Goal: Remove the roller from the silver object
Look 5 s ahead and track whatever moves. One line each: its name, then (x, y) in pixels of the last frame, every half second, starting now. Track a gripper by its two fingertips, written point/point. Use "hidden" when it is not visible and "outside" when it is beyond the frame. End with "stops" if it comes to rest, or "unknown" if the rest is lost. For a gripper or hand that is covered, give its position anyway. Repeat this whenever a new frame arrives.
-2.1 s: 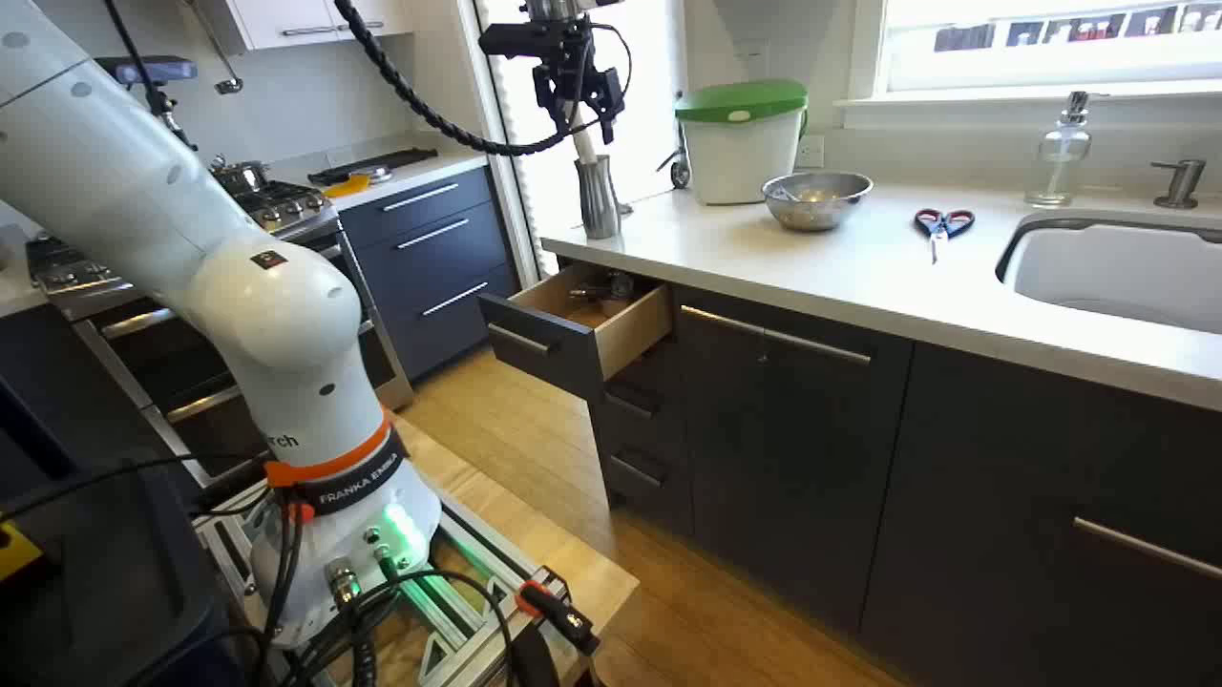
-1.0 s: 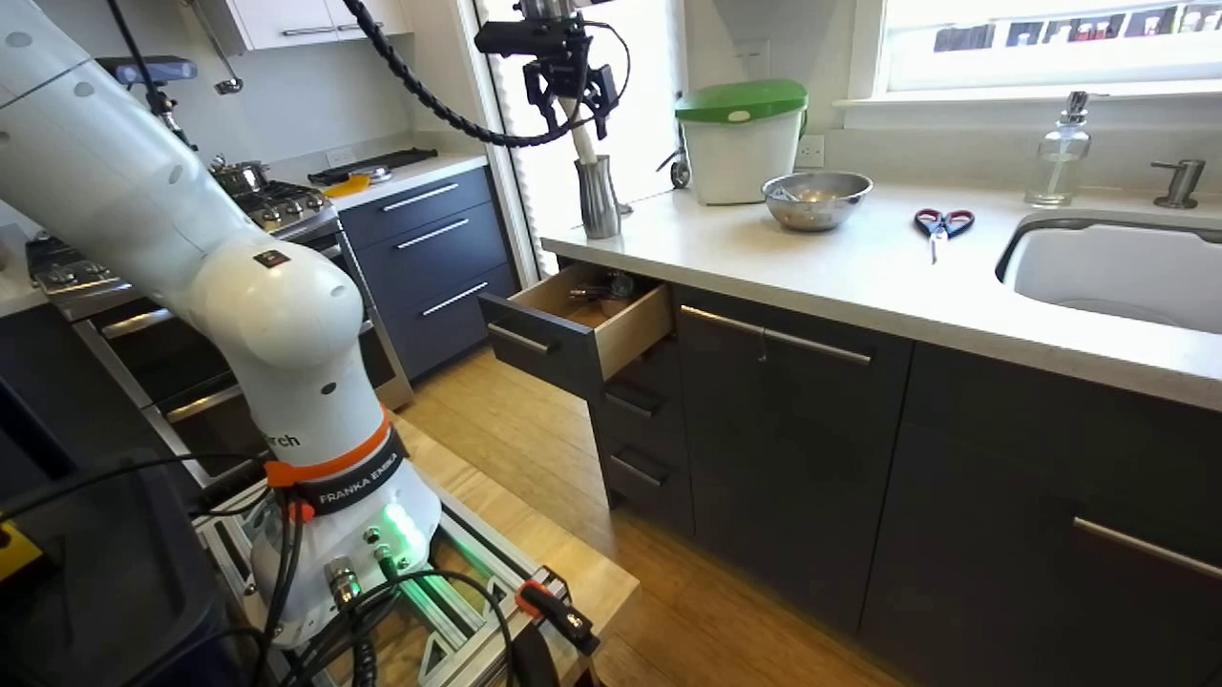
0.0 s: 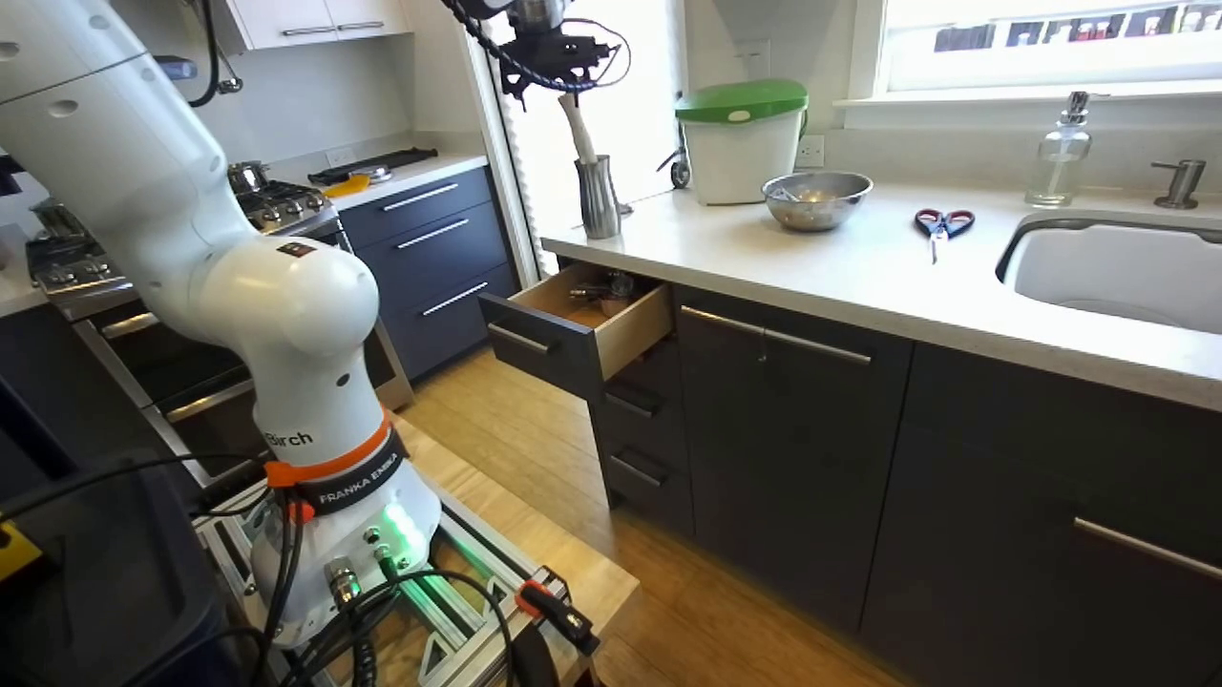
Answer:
gripper: (576, 104)/(528, 110) (582, 106)/(537, 113) (578, 105)/(533, 113) (583, 111)/(541, 122) (591, 117)/(552, 129) (594, 125)/(556, 138) (596, 130)/(560, 143) (591, 136)/(566, 145) (591, 137)/(575, 143) (594, 129)/(577, 136) (590, 115)/(573, 122)

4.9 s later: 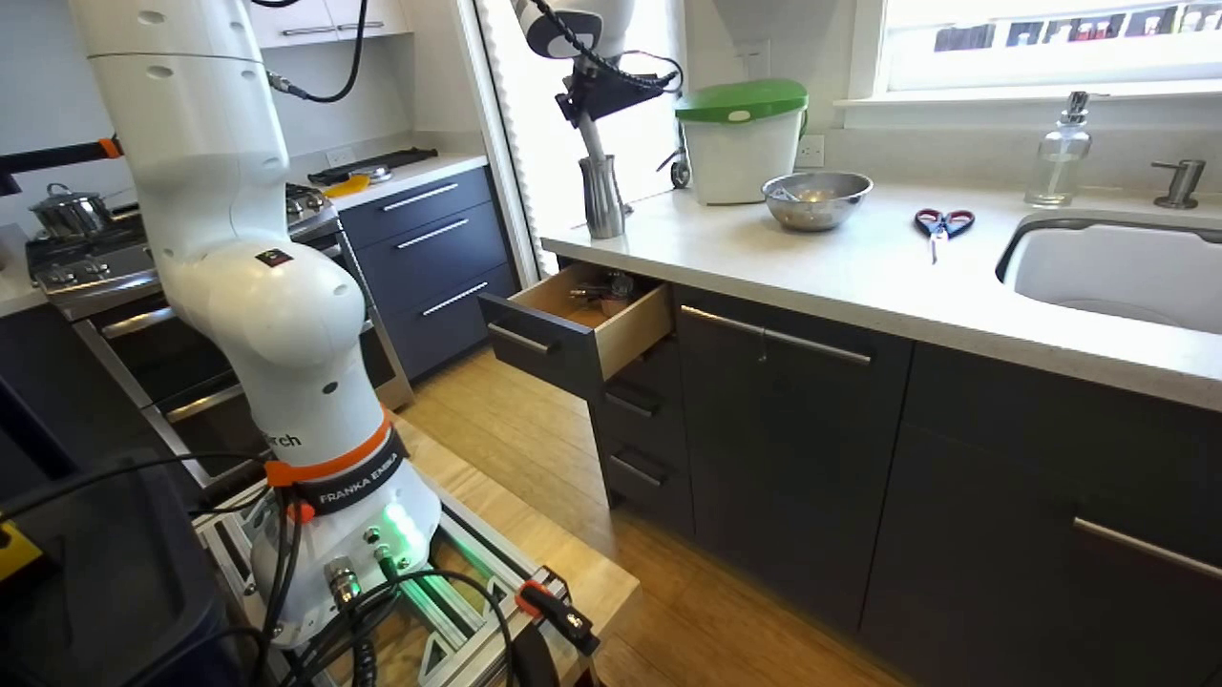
wooden roller: (596, 156) (589, 137) (582, 107) (589, 86) (620, 80) (652, 87) (665, 101) (668, 131) (670, 159) (677, 180) (683, 200)
gripper: (592, 120)/(575, 127) (583, 97)/(566, 103) (577, 61)/(558, 67) (579, 34)/(560, 40) (620, 38)/(600, 46) (659, 53)/(638, 62) (664, 56)/(643, 67) (674, 111)/(653, 119) (670, 145)/(650, 152) (675, 168)/(656, 174) (679, 186)/(660, 192)

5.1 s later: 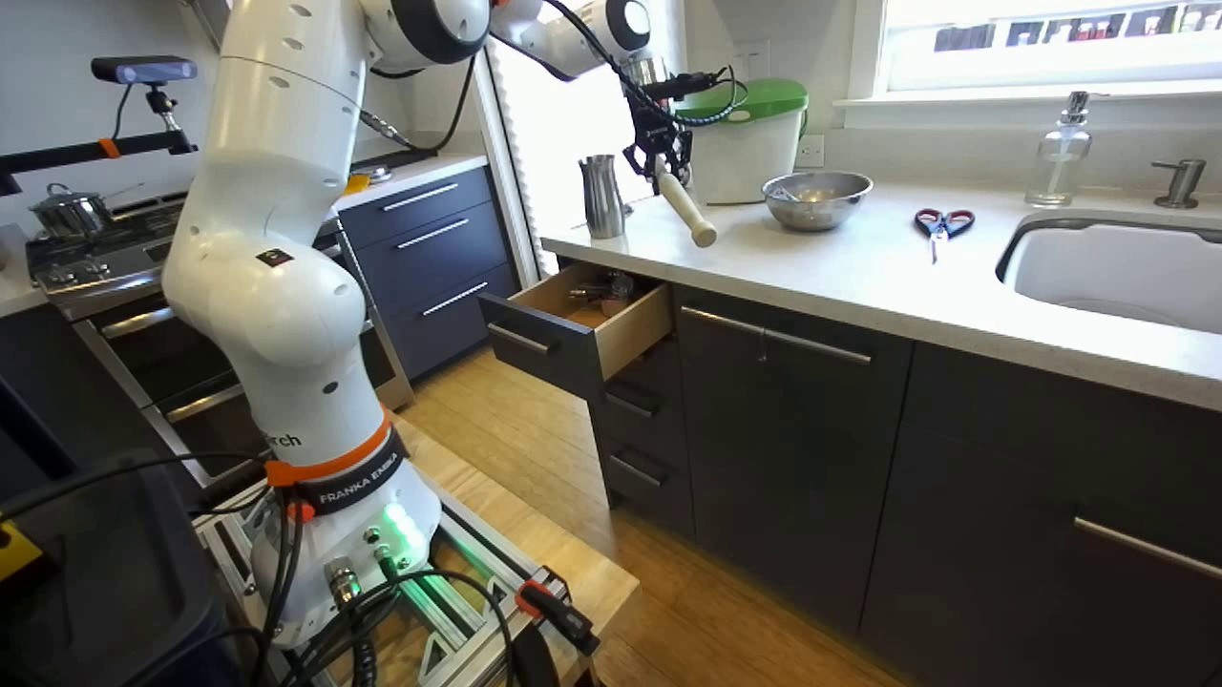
wooden roller: (684, 202) (689, 222) (691, 229) stops
gripper: (679, 189)/(661, 194) (684, 206)/(666, 212) (686, 215)/(668, 220) (685, 218)/(667, 223) (685, 221)/(668, 226) (686, 223)/(668, 229) (687, 223)/(666, 229) (696, 210)/(667, 219) (716, 170)/(673, 181) (714, 110)/(665, 121) (702, 66)/(649, 79)

